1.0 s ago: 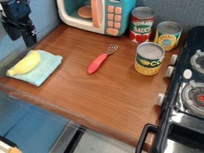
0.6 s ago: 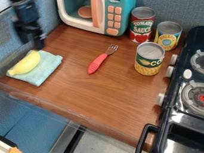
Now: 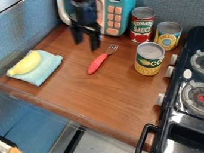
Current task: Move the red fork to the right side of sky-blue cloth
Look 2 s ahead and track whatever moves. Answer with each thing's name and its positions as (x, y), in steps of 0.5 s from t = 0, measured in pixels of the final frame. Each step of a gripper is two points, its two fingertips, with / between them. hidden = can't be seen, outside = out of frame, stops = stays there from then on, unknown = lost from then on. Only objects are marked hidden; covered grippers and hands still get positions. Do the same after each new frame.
red-handled fork: (102, 59) (102, 59) (101, 59) (100, 62) (83, 72)
black robot gripper: (78, 43)/(95, 50) (89, 59)/(106, 66) (92, 62)/(102, 66) (91, 65)/(101, 69) (73, 75)/(83, 80)

